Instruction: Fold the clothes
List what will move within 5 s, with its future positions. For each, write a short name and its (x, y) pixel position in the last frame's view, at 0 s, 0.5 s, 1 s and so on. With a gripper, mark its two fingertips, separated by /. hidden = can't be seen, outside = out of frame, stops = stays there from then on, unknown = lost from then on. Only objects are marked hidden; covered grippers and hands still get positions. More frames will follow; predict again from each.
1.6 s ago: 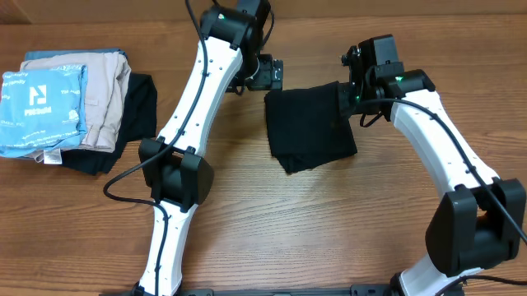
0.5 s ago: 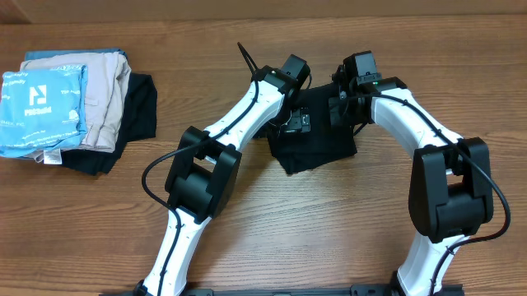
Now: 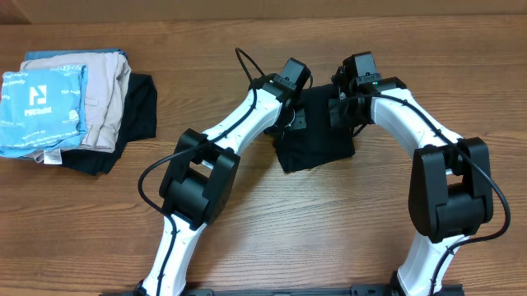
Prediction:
folded black garment: (314, 127) (282, 106) (251, 85) (125, 61) (60, 62) (52, 79) (45, 92) stops
robot's left gripper: (289, 130)/(293, 129) (280, 123)/(282, 123) (255, 88)/(257, 88) (101, 46)/(103, 44) (12, 59)/(14, 56) (27, 89)/(28, 86) (34, 123)/(54, 84) (81, 109)/(81, 109) (11, 66)/(11, 66) outside outside
robot's right gripper: (336, 119)/(336, 119) (391, 80)/(406, 83) (392, 83)/(432, 94) stops

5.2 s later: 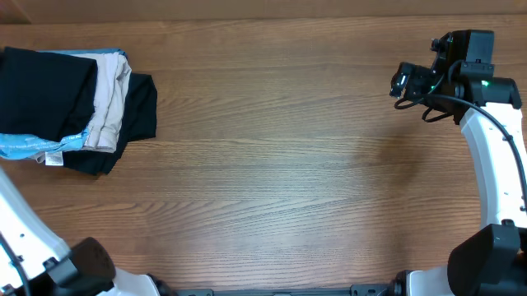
robot's left gripper: outside (91, 45)/(128, 17) (91, 46)/(128, 18) (91, 46)/(128, 18) (90, 46)/(127, 18) (90, 46)/(127, 18) (90, 46)/(127, 18) (90, 46)/(127, 18) (62, 110)/(117, 89) (129, 156)/(168, 149) (136, 176)/(173, 167)
robot's right gripper: (392, 83)/(432, 93) (392, 83)/(432, 94) (420, 66)/(468, 77) (445, 149)/(512, 140) (403, 167)/(451, 157) (376, 163)/(415, 158) (377, 165)/(415, 166) stops

